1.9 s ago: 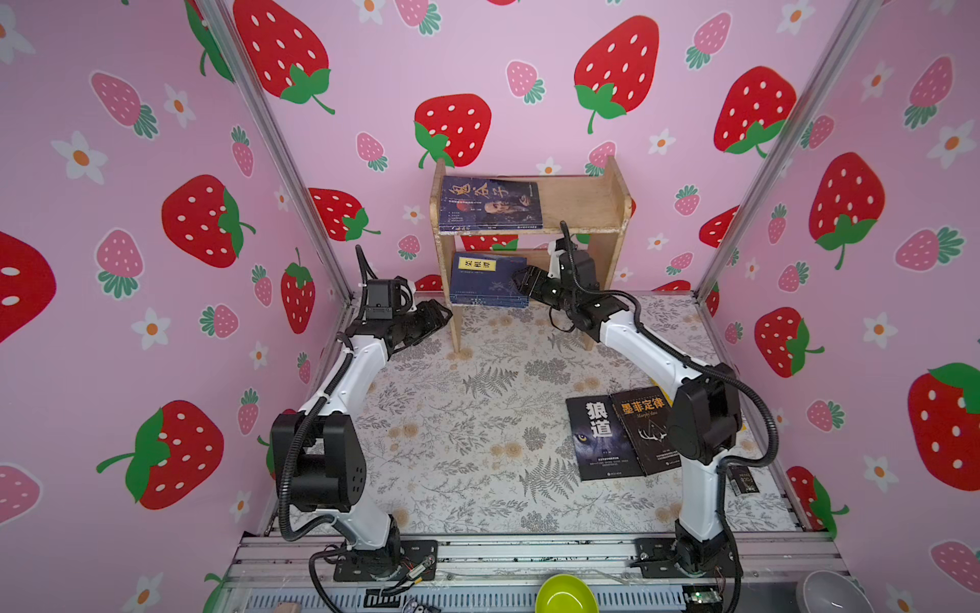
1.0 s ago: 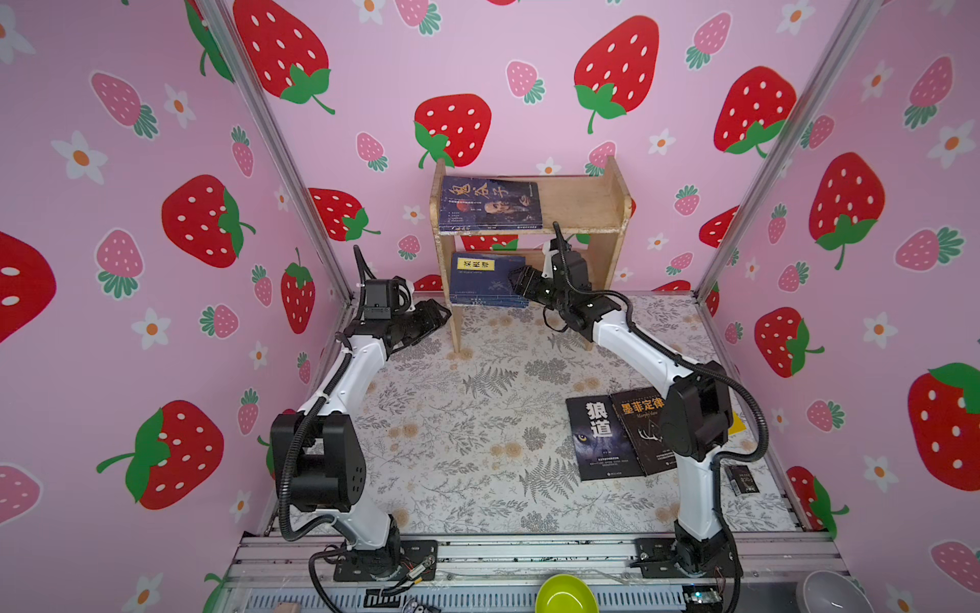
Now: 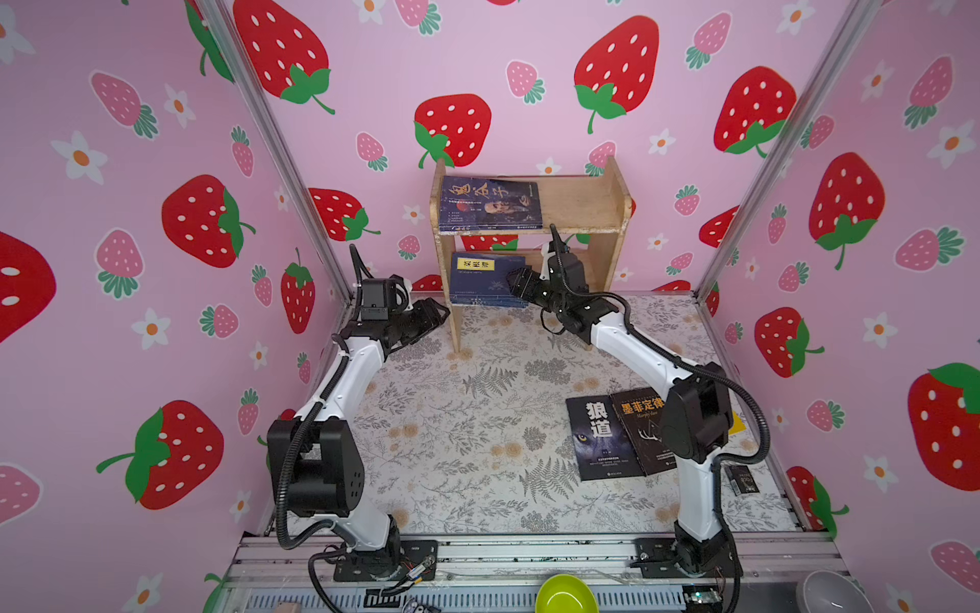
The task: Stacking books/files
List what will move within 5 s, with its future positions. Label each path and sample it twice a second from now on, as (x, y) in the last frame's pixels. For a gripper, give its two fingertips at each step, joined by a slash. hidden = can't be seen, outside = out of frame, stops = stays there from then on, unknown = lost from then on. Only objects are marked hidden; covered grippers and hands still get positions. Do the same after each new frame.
robot's right gripper: (507, 275)/(526, 282) (513, 281)/(534, 289) (504, 275)/(524, 283) (499, 276)/(528, 284) (506, 301)/(536, 298) stops

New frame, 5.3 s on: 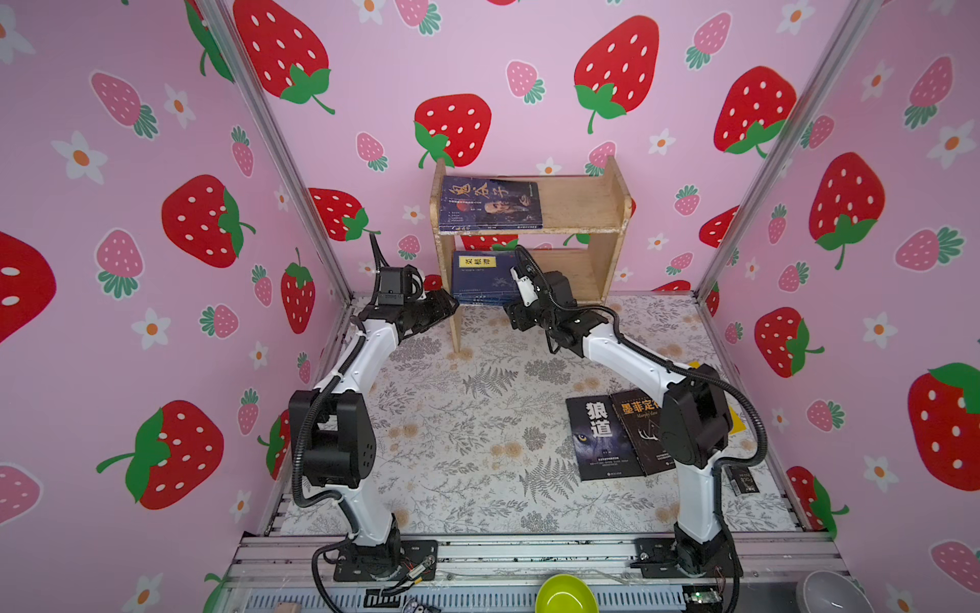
black book with antlers: (655, 429) (655, 429) (655, 429) (655, 429) (655, 429) (655, 429) (655, 429) (655, 429) (655, 429) (649, 428) (634, 417)
robot's left gripper: (441, 314)/(459, 303) (443, 315)/(462, 304) (448, 315)/(467, 304) (445, 317)/(464, 305) (443, 318)/(463, 306) (438, 313)/(456, 301) (472, 347)/(495, 336) (533, 401)/(562, 394) (591, 421)/(619, 413) (619, 421)/(644, 410) (624, 413)/(628, 411)
robot's right gripper: (505, 305)/(528, 294) (507, 304)/(529, 293) (507, 304)/(530, 293) (508, 303)/(531, 293) (514, 300)/(537, 291) (535, 318)/(566, 308) (599, 342)/(636, 351) (622, 397)/(656, 415) (647, 401)/(676, 424) (644, 404)/(670, 426) (637, 403)/(659, 425)

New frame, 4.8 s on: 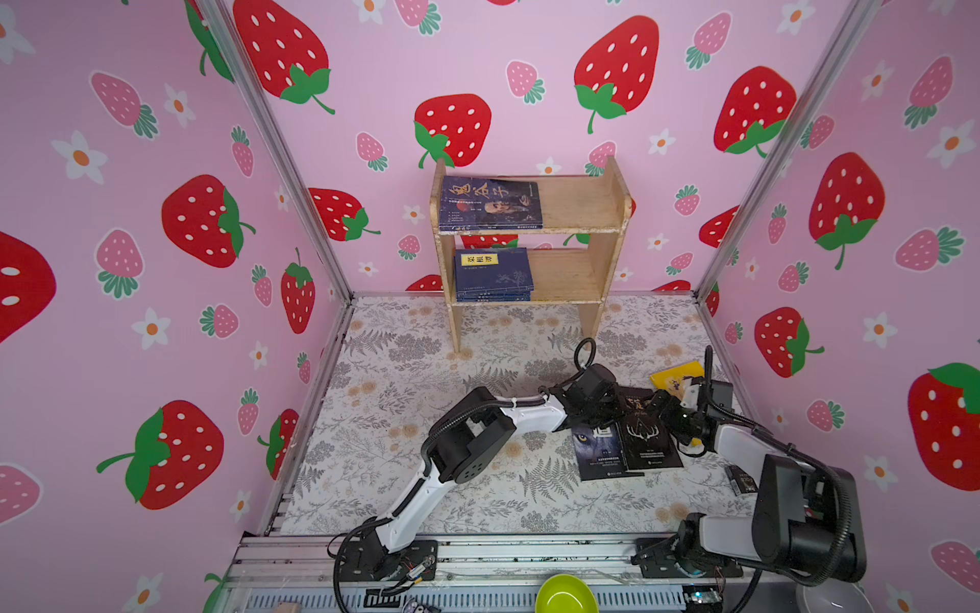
black book with antlers: (645, 428) (619, 402) (558, 312) (513, 237) (493, 203) (491, 177) (490, 173) (508, 177) (498, 173) (496, 175) (492, 192)
robot's left gripper: (624, 418)/(637, 411) (609, 387)/(614, 386) (532, 295)/(537, 293) (487, 223)/(490, 220) (476, 203)/(478, 200) (471, 176)/(472, 173) (470, 171)/(471, 167) (498, 181)/(500, 176) (483, 180)/(485, 175) (483, 184)/(486, 177) (470, 205)/(483, 177)
robot's right gripper: (641, 402)/(663, 424) (649, 357)/(669, 380) (668, 265)/(682, 286) (613, 200)/(631, 213) (566, 203)/(588, 216) (560, 178)/(582, 188) (563, 181)/(583, 192) (550, 181)/(571, 191) (537, 184)/(560, 193) (520, 186)/(546, 194) (519, 184)/(544, 192)

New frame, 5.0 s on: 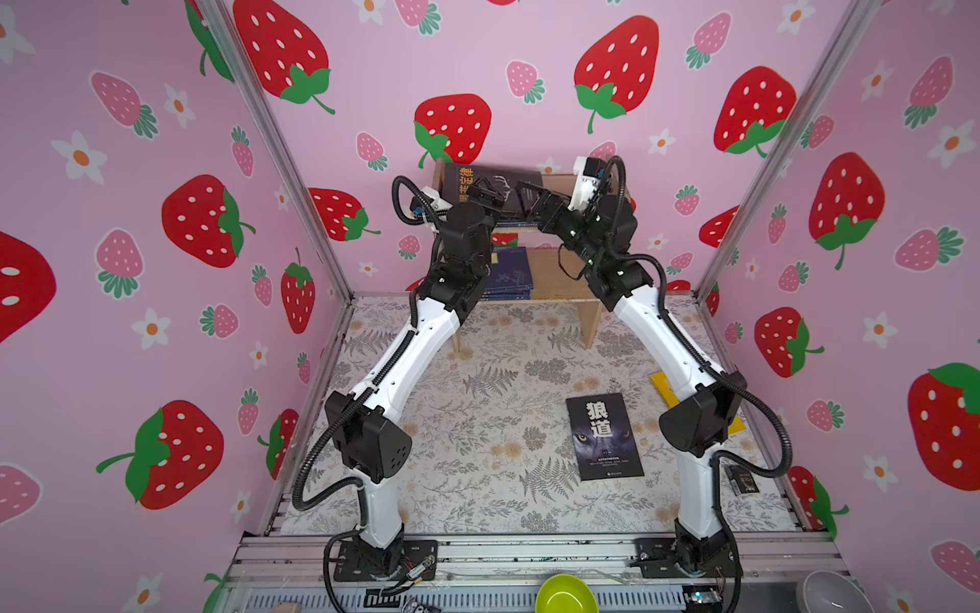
dark wolf book with white title: (603, 435) (603, 435) (603, 435) (603, 435) (603, 435) (603, 435) (601, 434) (593, 424) (573, 412) (553, 405) (551, 404)
robot's left gripper: (470, 205)/(483, 177) (428, 216)/(449, 180) (409, 238)/(441, 216) (410, 259)/(444, 244) (440, 312)/(469, 301) (516, 394)/(548, 387) (548, 446)/(582, 439) (563, 433)/(587, 422) (588, 392)/(603, 383) (547, 397)/(571, 386) (508, 391)/(534, 385)
robot's right gripper: (519, 184)/(544, 192) (517, 185)/(541, 193) (515, 186)/(540, 193) (513, 197)/(546, 201) (584, 256)/(623, 265) (627, 378)/(662, 396) (610, 430)/(639, 445) (600, 425)/(615, 433) (582, 415)/(595, 421) (576, 410)/(591, 418) (566, 399)/(583, 406)

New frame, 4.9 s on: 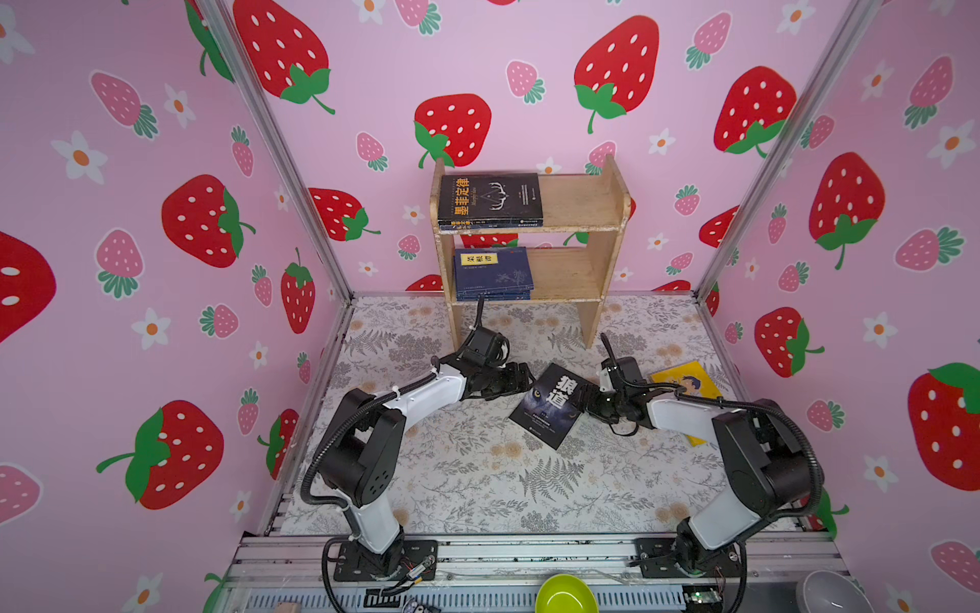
dark wolf book with white title: (553, 405) (544, 402) (536, 400) (534, 400) (534, 400) (534, 399) (534, 397) (534, 396) (531, 398) (524, 385) (514, 276)
robot's left gripper: (510, 390)/(536, 383) (509, 398)/(532, 391) (534, 386)/(548, 373) (533, 376)/(546, 364) (496, 398)/(515, 385) (506, 400)/(523, 385) (511, 384)/(524, 368) (513, 381)/(523, 368) (516, 392)/(521, 388) (506, 381)/(509, 378) (491, 258)/(494, 256)
robot's right gripper: (569, 402)/(586, 410) (557, 391)/(572, 397) (547, 383)/(560, 388) (543, 381)/(555, 385) (545, 385)/(557, 388) (542, 386)/(555, 390) (540, 385)/(554, 390) (540, 387)/(552, 392) (536, 389)/(549, 393) (544, 352)/(562, 362) (595, 268)/(614, 284)

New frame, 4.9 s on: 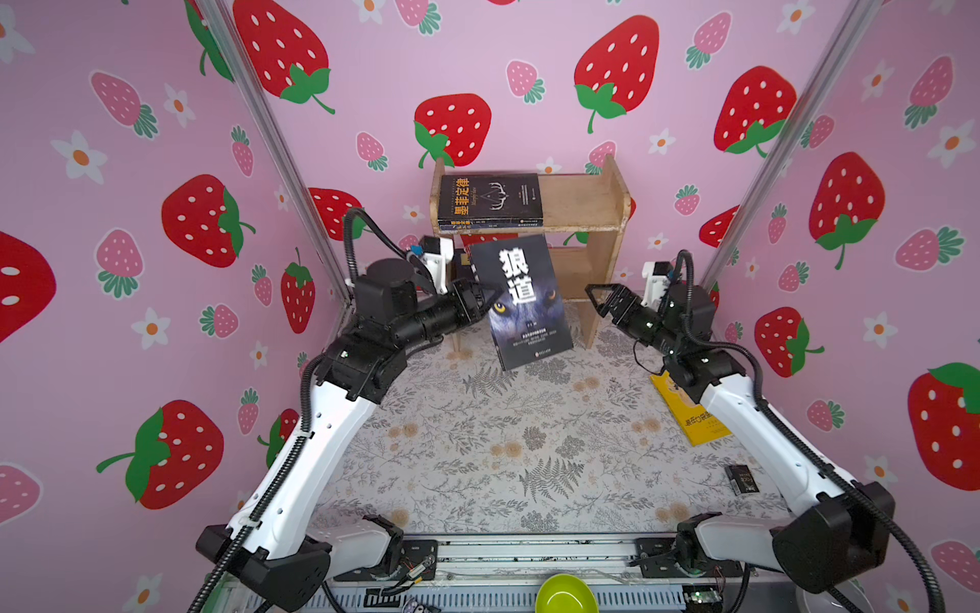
dark wolf book with white title: (521, 302) (488, 175) (483, 172) (495, 173) (496, 185) (495, 193) stops
robot's left gripper: (499, 293)/(502, 291) (470, 180)/(473, 177) (468, 177)/(470, 173) (485, 182)/(487, 177) (485, 196)/(491, 183) (466, 208)/(480, 180) (394, 222)/(424, 195) (434, 235)/(462, 230) (432, 233)/(456, 229) stops
robot's right gripper: (587, 289)/(606, 305) (605, 198)/(631, 208) (553, 203)/(584, 210) (538, 193)/(567, 199) (532, 188)/(555, 196) (532, 186)/(552, 194) (530, 187)/(551, 194) (523, 190)/(548, 196) (515, 186)/(541, 191) stops

